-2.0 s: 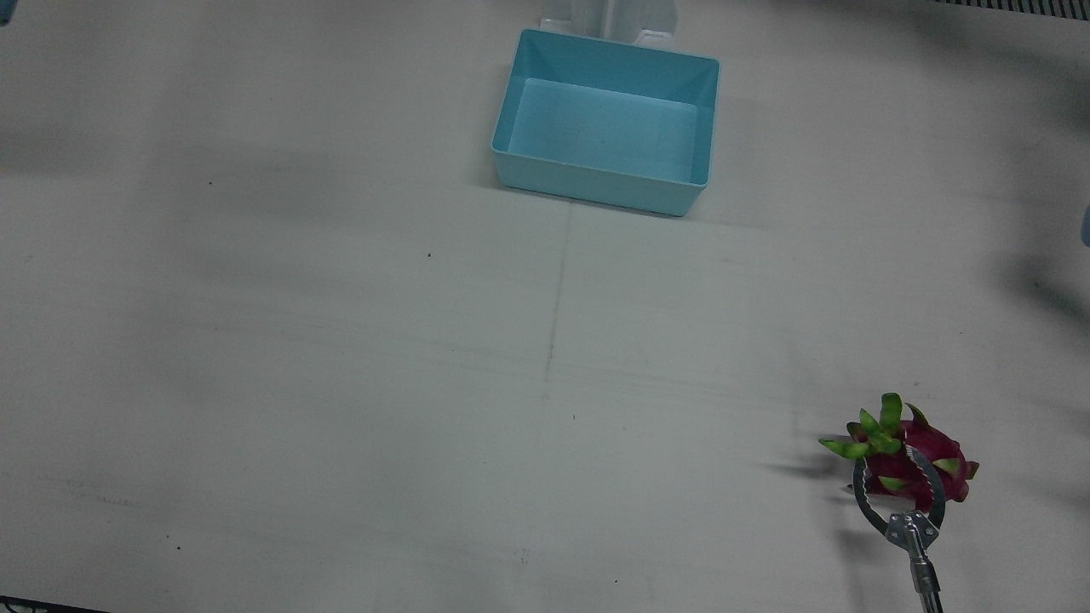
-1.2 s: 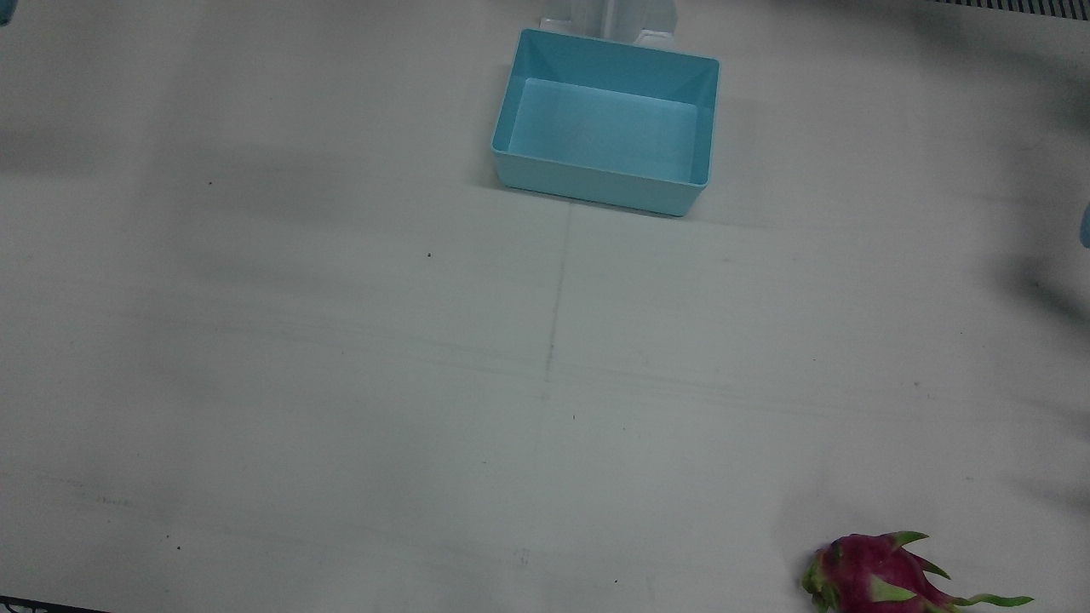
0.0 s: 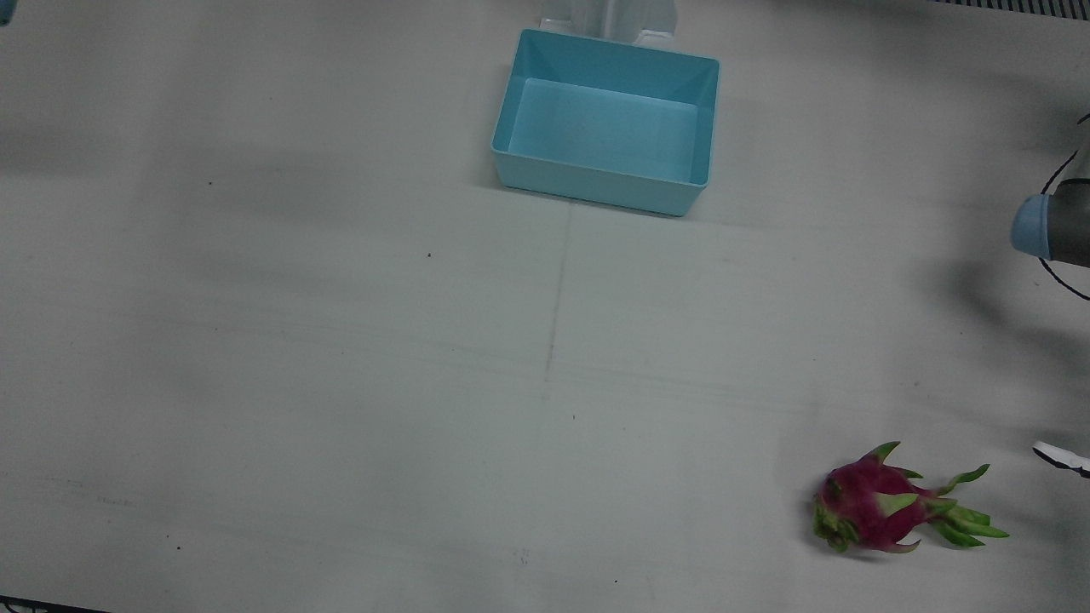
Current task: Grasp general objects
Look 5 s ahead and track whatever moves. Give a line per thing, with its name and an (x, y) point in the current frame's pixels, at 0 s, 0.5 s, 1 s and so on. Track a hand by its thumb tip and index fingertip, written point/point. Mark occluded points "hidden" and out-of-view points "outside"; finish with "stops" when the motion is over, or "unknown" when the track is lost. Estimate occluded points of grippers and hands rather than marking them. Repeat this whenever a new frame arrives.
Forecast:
white robot hand: (1034, 446)/(1088, 599) (994, 444)/(1061, 604) (955, 441)/(1031, 609) (914, 437)/(994, 609) (869, 420)/(916, 586) (838, 412)/(862, 572) (837, 424)/(858, 578) (837, 435)/(854, 583) (836, 445)/(852, 580) (836, 453)/(854, 569) (835, 460)/(852, 557)

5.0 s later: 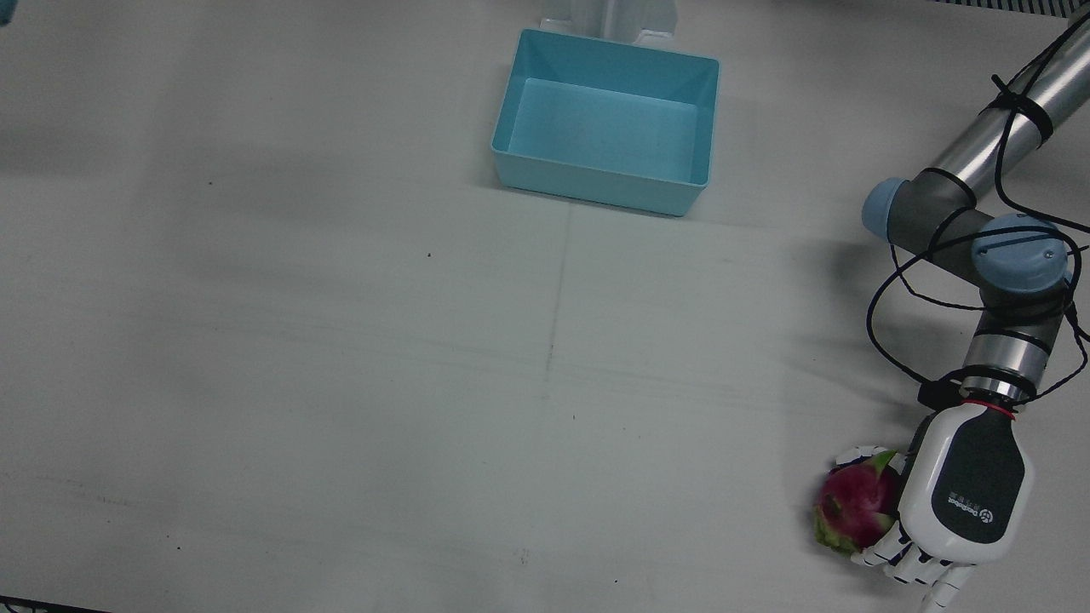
pink dragon fruit: (872, 506) (827, 476) (782, 446) (734, 358) (685, 252) (635, 146) (620, 96) (617, 69) (614, 41) (602, 70) (586, 124)
white robot hand: (836, 461)/(855, 559) (802, 430)/(800, 523) (768, 399)/(745, 487) (731, 314)/(693, 394) (694, 212)/(641, 284) (658, 110)/(589, 174) (655, 62)/(570, 123) (665, 36)/(564, 95) (676, 9)/(559, 67) (684, 2)/(551, 66) (695, 13)/(549, 86)

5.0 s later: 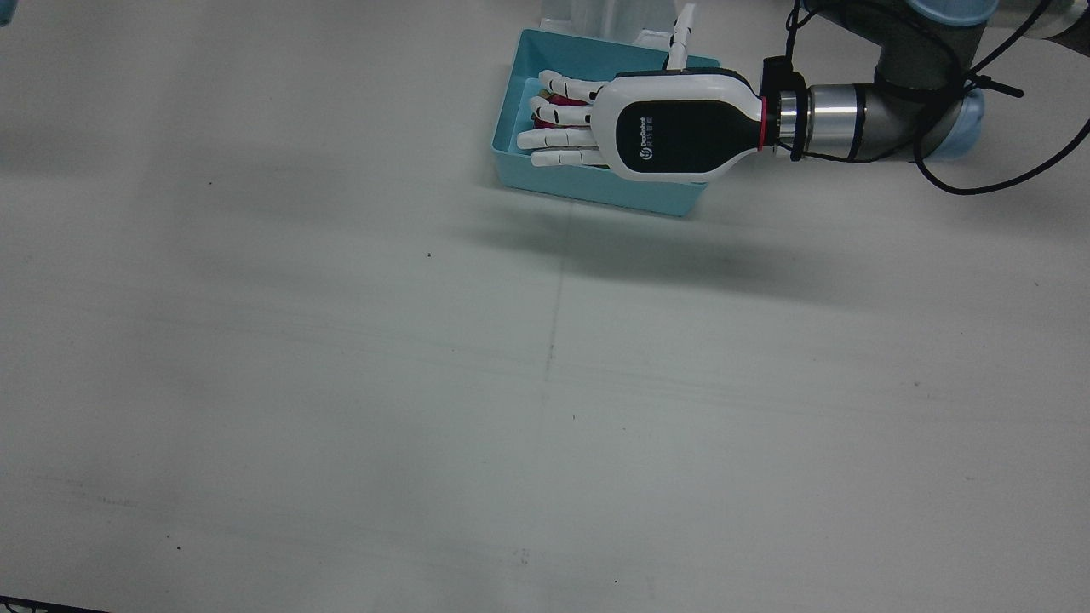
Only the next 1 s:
white robot hand: (690, 5)/(542, 77) (804, 179)/(703, 273) (918, 352)/(865, 469)

